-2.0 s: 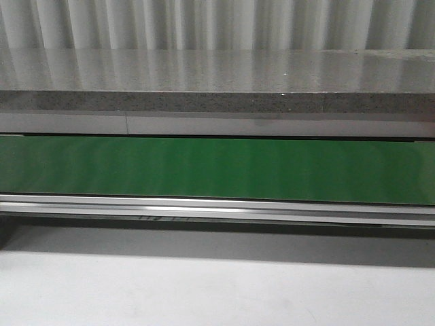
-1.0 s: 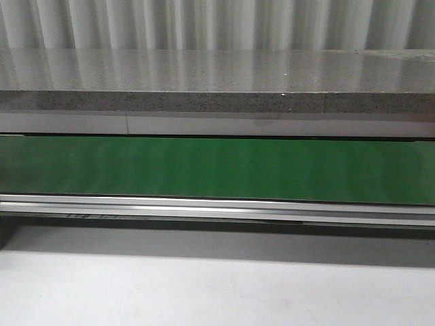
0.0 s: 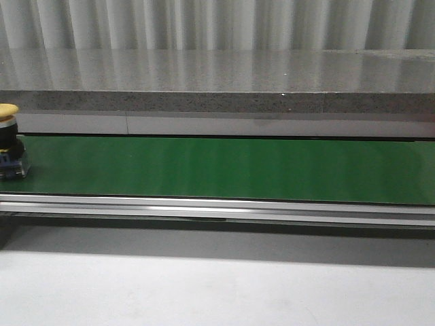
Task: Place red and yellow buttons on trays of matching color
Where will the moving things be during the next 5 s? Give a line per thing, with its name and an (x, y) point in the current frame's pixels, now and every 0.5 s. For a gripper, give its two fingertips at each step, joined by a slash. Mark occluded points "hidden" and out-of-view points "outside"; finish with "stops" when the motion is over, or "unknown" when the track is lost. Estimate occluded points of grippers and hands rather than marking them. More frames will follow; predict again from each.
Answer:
yellow mushroom button: (6, 143) (35, 143) (69, 144) (103, 145) (137, 145) (173, 146) (209, 147) (243, 147) (281, 148) (318, 148) (355, 149)
red mushroom button: hidden hidden hidden hidden hidden hidden hidden hidden (6, 145) (25, 145) (57, 146)

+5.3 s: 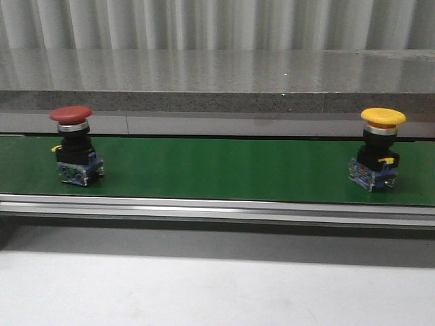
yellow mushroom button: (377, 149) (413, 151) (434, 151) (434, 148) hidden hidden hidden hidden hidden hidden hidden
red mushroom button: (76, 146) (113, 146) (149, 147) (185, 148) (221, 149) (258, 149) (295, 150) (333, 151) (372, 152) (412, 152) hidden
robot's right gripper: outside outside (434, 125)/outside outside outside outside outside outside outside outside outside

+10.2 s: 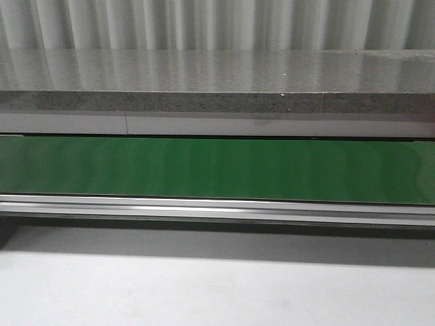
red mushroom button: hidden hidden hidden hidden hidden hidden hidden hidden hidden (0, 147) (19, 145)

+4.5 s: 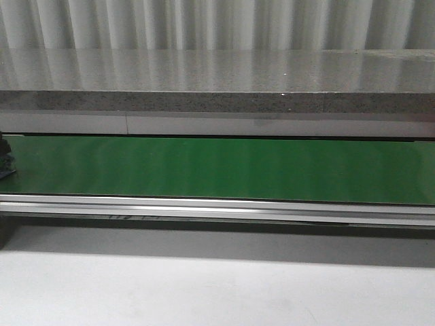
red mushroom button: (0, 147) (19, 145) (53, 145) (90, 146) (124, 147) (159, 147) (195, 148) (232, 149) (270, 150) (309, 151) (348, 151)
yellow mushroom button: hidden hidden hidden hidden hidden hidden hidden (0, 144) (16, 143) (44, 141) (71, 140)

